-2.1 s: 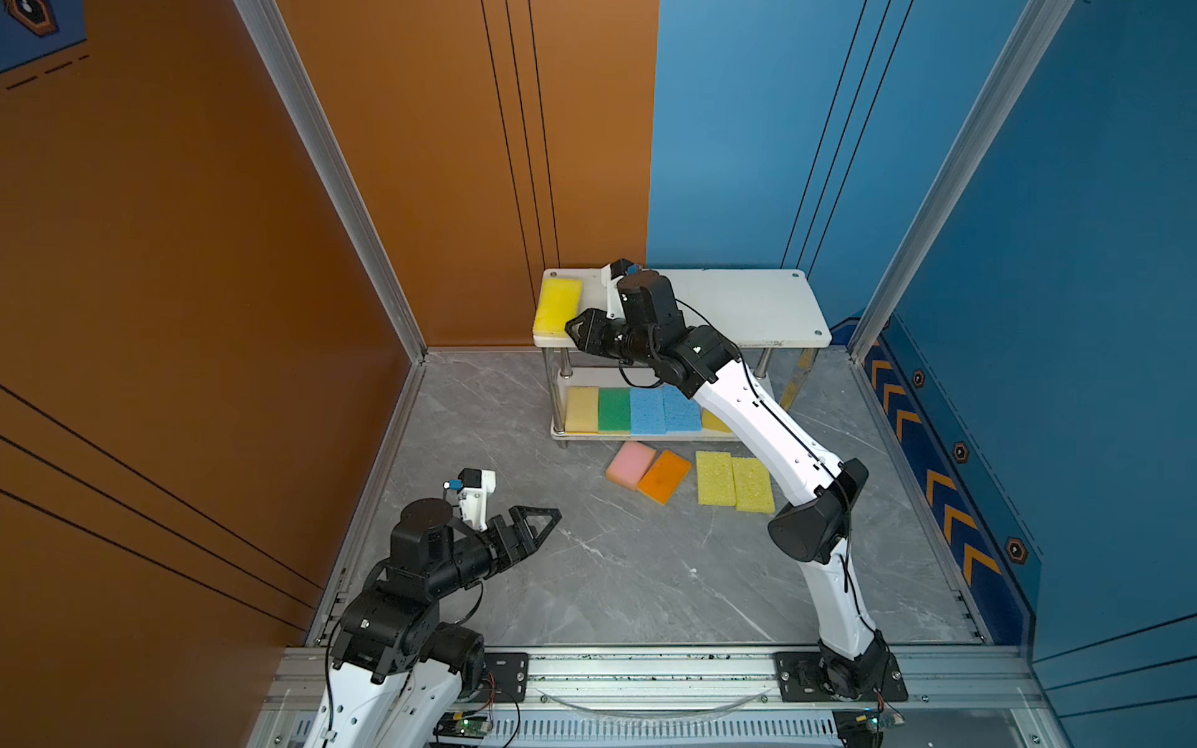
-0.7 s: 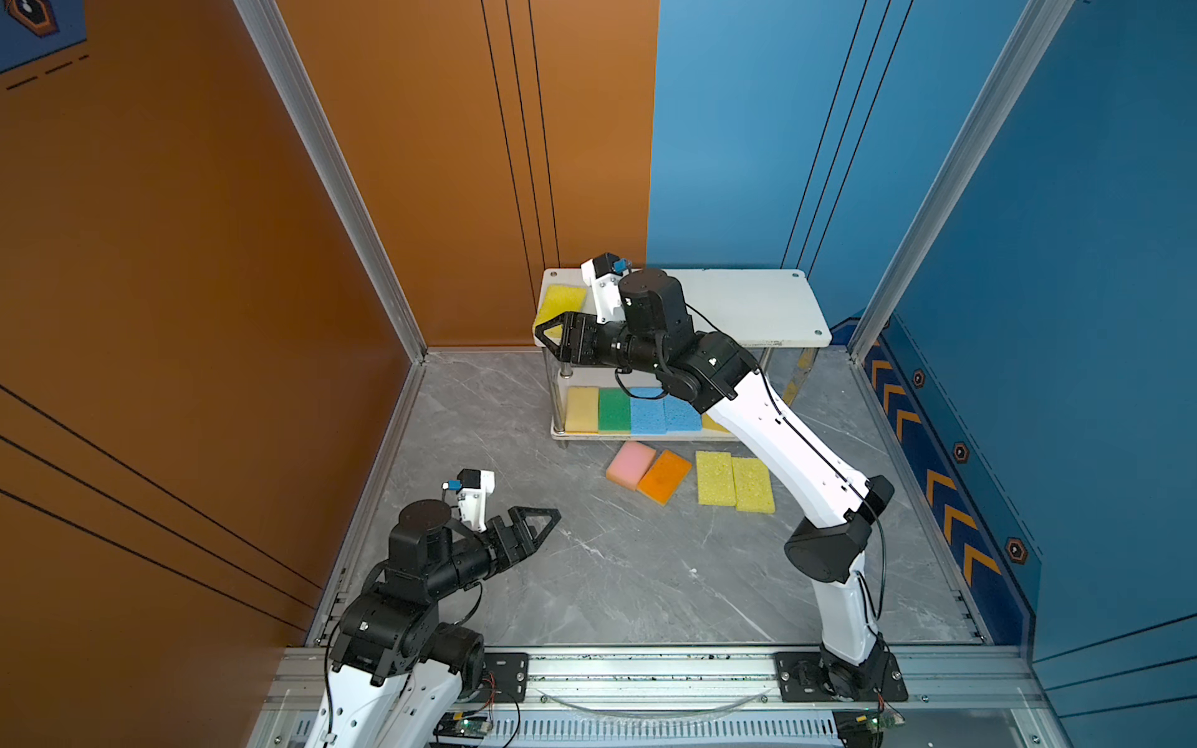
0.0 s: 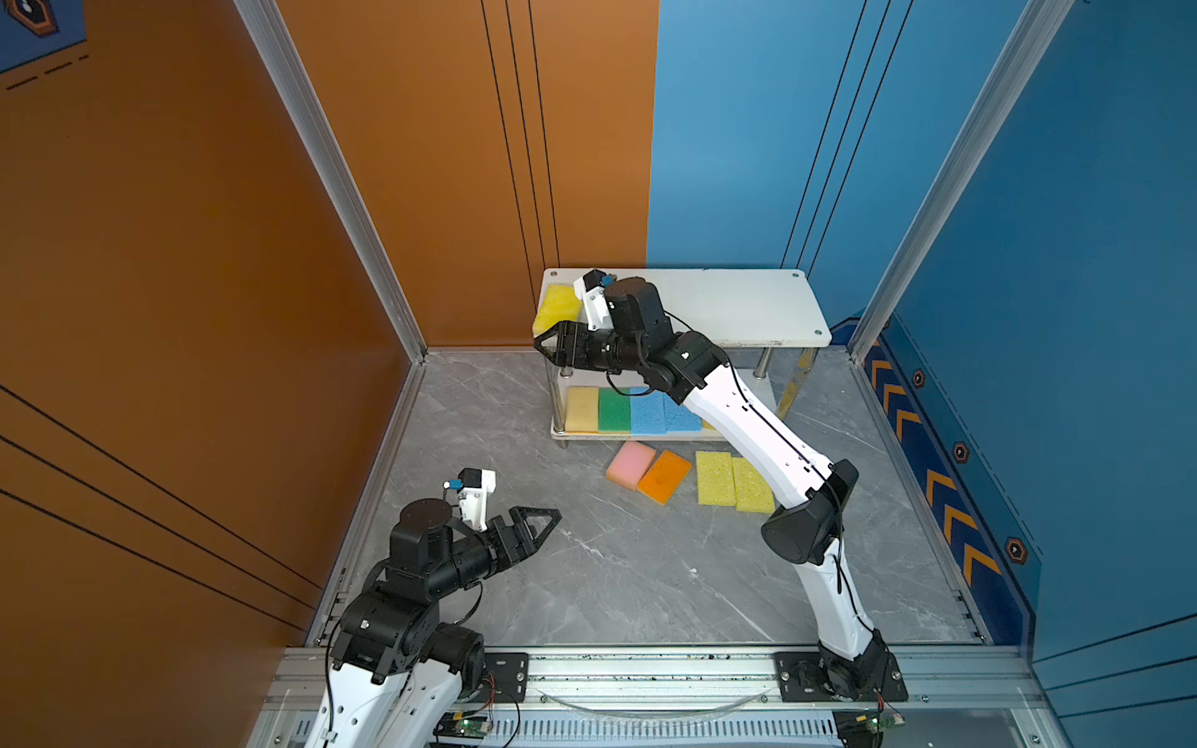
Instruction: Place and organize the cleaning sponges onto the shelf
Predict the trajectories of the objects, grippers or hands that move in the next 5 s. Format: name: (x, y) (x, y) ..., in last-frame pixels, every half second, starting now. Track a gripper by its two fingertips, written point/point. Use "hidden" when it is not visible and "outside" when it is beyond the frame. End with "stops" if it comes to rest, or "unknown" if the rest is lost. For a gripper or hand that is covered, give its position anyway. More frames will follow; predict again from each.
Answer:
robot's left gripper: (536, 529)/(559, 514) (535, 528)/(559, 514) (535, 529)/(559, 514) (535, 529)/(559, 514) (535, 529)/(559, 514) (535, 529)/(559, 514) (539, 531)/(563, 515) (589, 543)/(622, 532) (612, 531)/(640, 521) (605, 526)/(630, 516) (601, 527)/(625, 517)
robot's right gripper: (536, 342)/(561, 346) (537, 341)/(562, 346) (539, 341)/(564, 346) (537, 338)/(562, 343) (540, 331)/(565, 337) (542, 334)/(567, 339) (620, 398)/(648, 397) (740, 474)/(768, 488) (760, 484)/(785, 499) stops

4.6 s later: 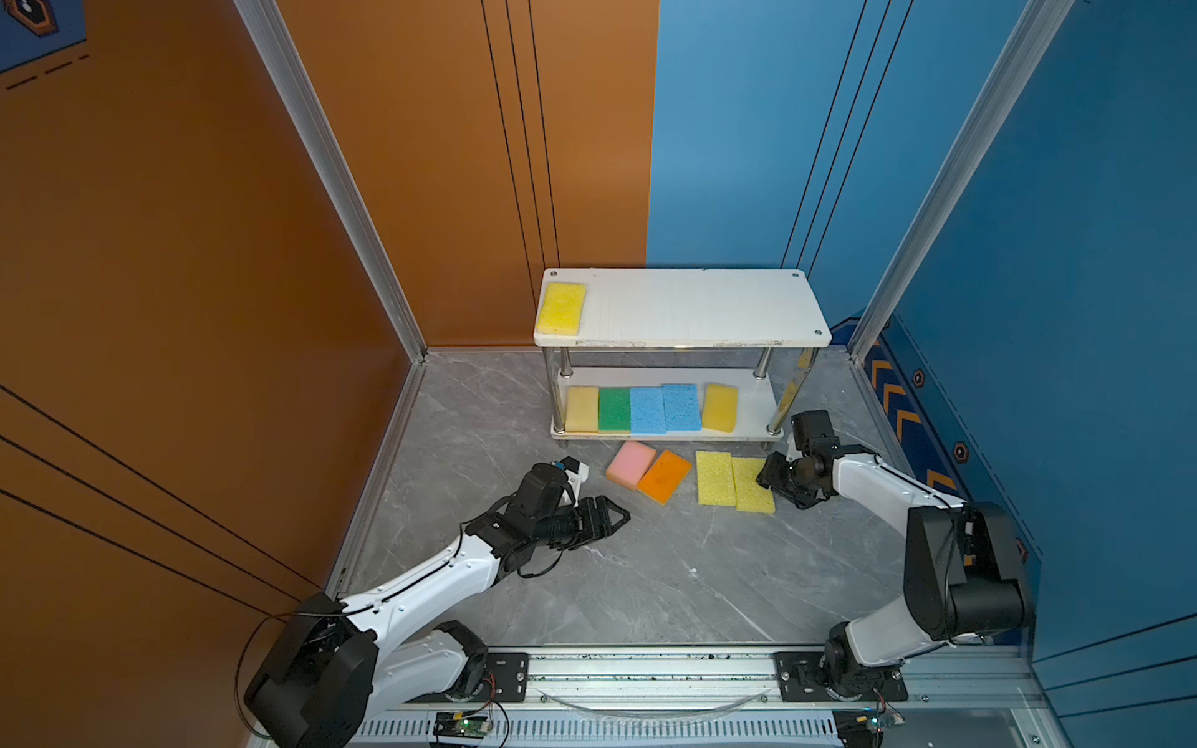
yellow sponge: (752, 484) (753, 485) (755, 488) (758, 491) (743, 492) (702, 491) (658, 495) (632, 500) (627, 500) (628, 491) (630, 480)
robot's left gripper: (604, 526)/(629, 516) (601, 527)/(625, 517) (599, 529)/(622, 519) (598, 529)/(622, 518) (597, 530)/(622, 518) (609, 525)/(633, 515) (617, 511)/(636, 502) (622, 504)/(633, 499) (625, 499)/(627, 498) (619, 490)/(620, 489) (616, 487)/(617, 486)
robot's right gripper: (758, 479)/(779, 490) (760, 487)/(776, 494) (766, 489)/(773, 492) (774, 498)/(778, 500) (770, 498)/(771, 499) (719, 494)/(720, 494) (676, 498)/(676, 498) (652, 501)/(653, 501) (639, 506)/(653, 507) (639, 508)/(651, 509) (641, 513)/(644, 513)

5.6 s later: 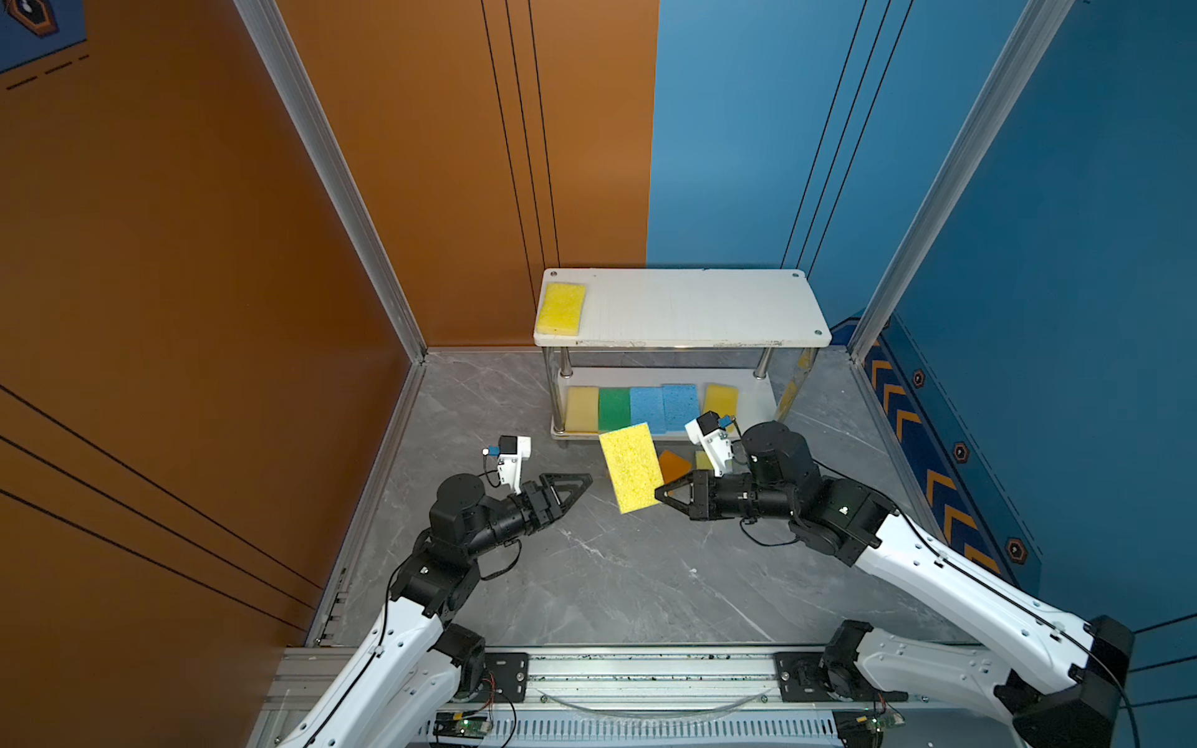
yellow sponge: (632, 467) (629, 374) (620, 313) (605, 302) (609, 305) (614, 309) (617, 310) (617, 310) (613, 310) (608, 310) (602, 310)
robot's left gripper: (579, 488)/(590, 479) (555, 508)/(571, 498) (554, 517)/(570, 507) (552, 523)/(569, 513) (552, 525)/(569, 515) stops
robot's right gripper: (657, 494)/(658, 494) (667, 389)/(668, 389) (635, 334)/(636, 334) (618, 330)/(619, 330) (617, 324)/(629, 330) (613, 321)/(633, 330) (617, 324)/(649, 329) (614, 314)/(647, 318) (605, 306)/(636, 311) (600, 303)/(630, 310) (595, 306)/(625, 312)

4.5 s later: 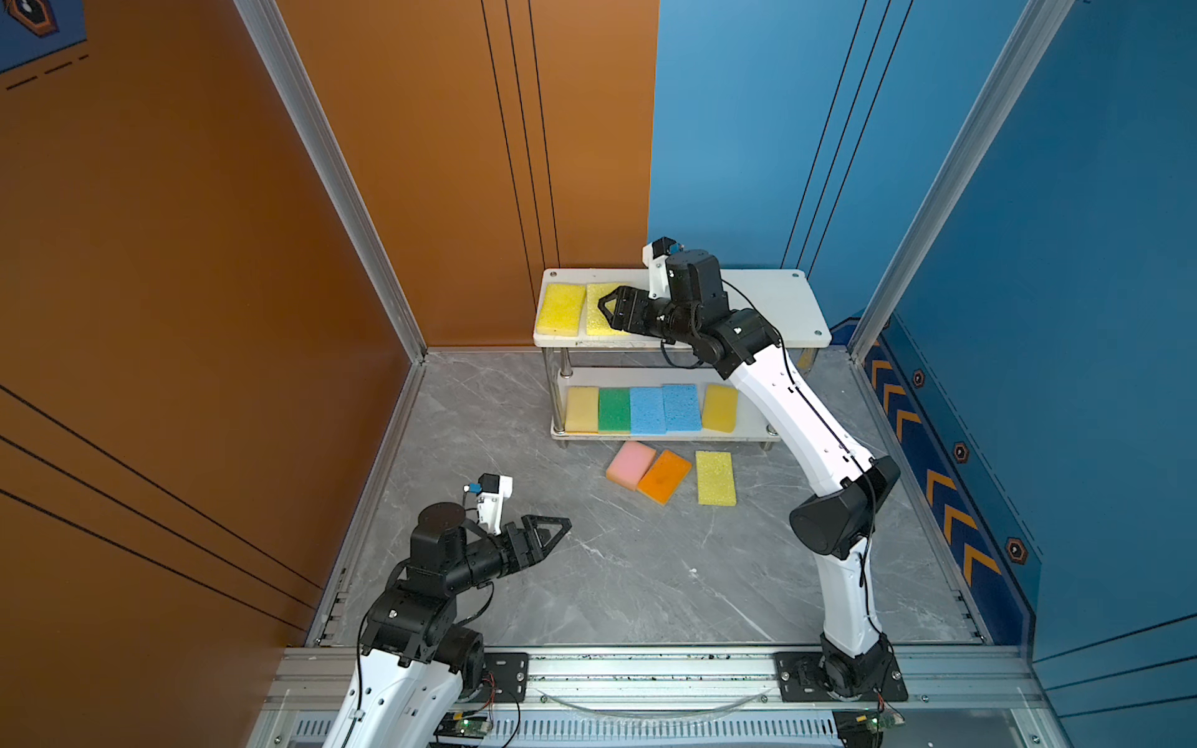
robot's left gripper: (550, 533)/(569, 524) (550, 534)/(569, 524) (550, 534)/(569, 524) (550, 534)/(569, 523) (549, 533)/(569, 523) (548, 533)/(570, 522) (554, 523)/(578, 509) (602, 539)/(634, 528) (594, 530)/(623, 515) (585, 525)/(612, 509) (576, 526)/(602, 509)
robot's right gripper: (600, 303)/(630, 310) (595, 306)/(625, 312) (596, 303)/(625, 309) (596, 299)/(625, 305) (594, 294)/(622, 301) (610, 304)/(640, 308) (711, 412)/(750, 409) (726, 508)/(766, 518) (724, 498)/(751, 508) (723, 495)/(743, 501) (724, 493)/(738, 497)

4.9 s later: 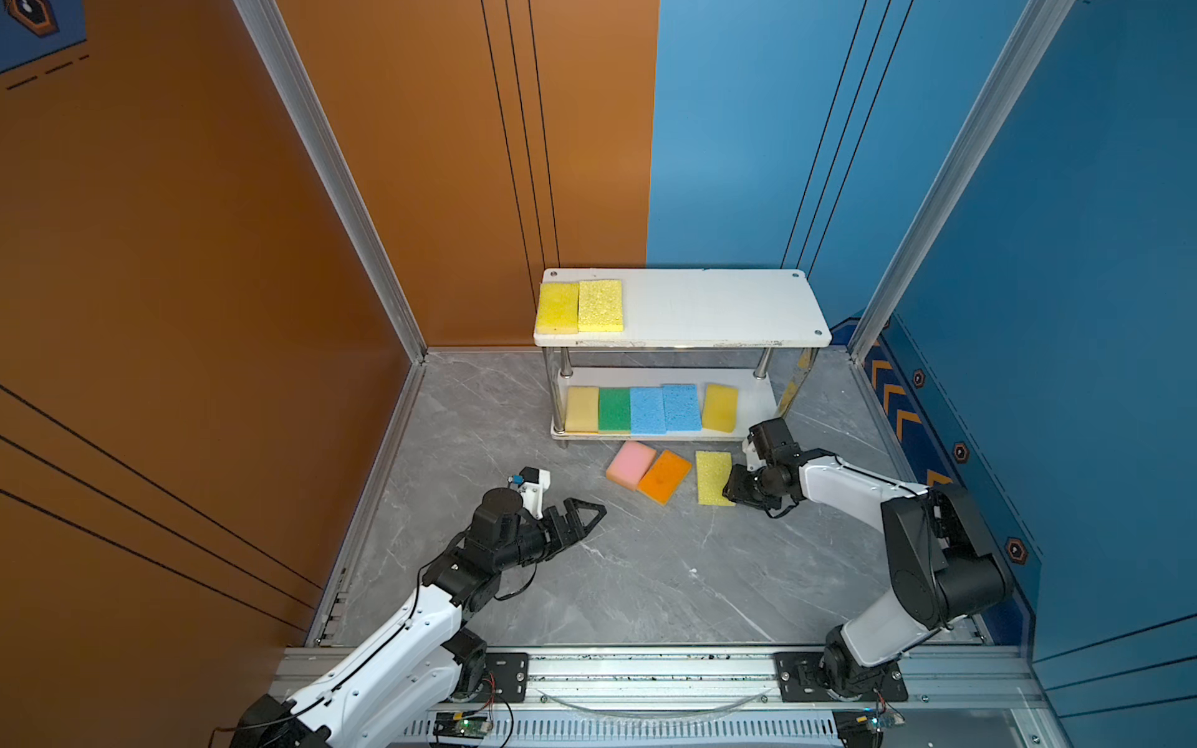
yellow sponge: (716, 479) (713, 484) (709, 489) (685, 499) (630, 516) (622, 512) (613, 503) (612, 501) (612, 501) (612, 501) (621, 489)
robot's left gripper: (578, 527)/(604, 510) (574, 527)/(599, 510) (575, 529)/(599, 511) (601, 527)/(624, 514) (611, 515)/(629, 507) (613, 503)/(615, 502) (605, 494)/(606, 494) (604, 493)/(605, 493) stops
robot's right gripper: (724, 493)/(740, 497) (728, 494)/(733, 495) (736, 506)/(737, 506) (705, 517)/(705, 517) (658, 529)/(659, 529) (648, 526)/(651, 525) stops

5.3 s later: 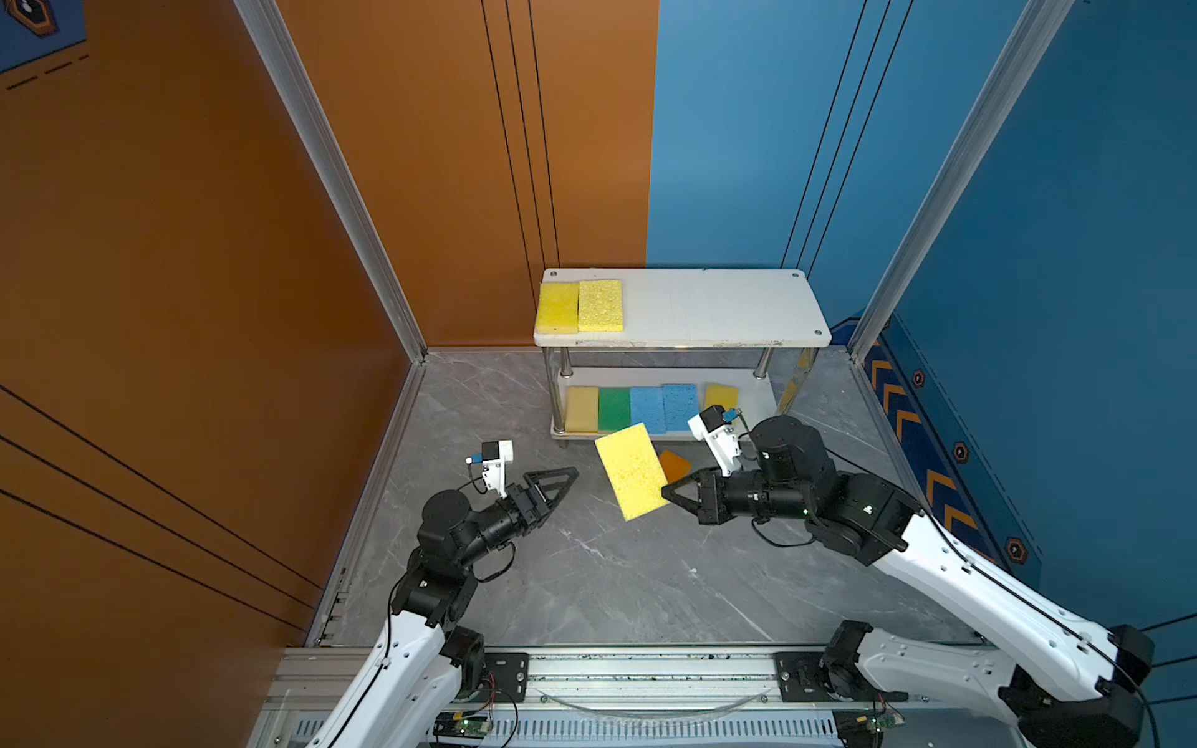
yellow sponge: (634, 471) (668, 336) (647, 294) (638, 292) (643, 294) (653, 297) (653, 309) stops
robot's left gripper: (567, 485)/(576, 472) (553, 503)/(566, 487) (544, 526)/(568, 512) (531, 507)/(562, 499) (520, 505)/(557, 502) stops
robot's right gripper: (664, 492)/(665, 492) (696, 368)/(697, 368) (666, 312)/(667, 312) (658, 315)/(659, 315) (663, 318)/(664, 318) (670, 318)/(675, 320) (661, 312)/(683, 321) (652, 302)/(672, 310) stops

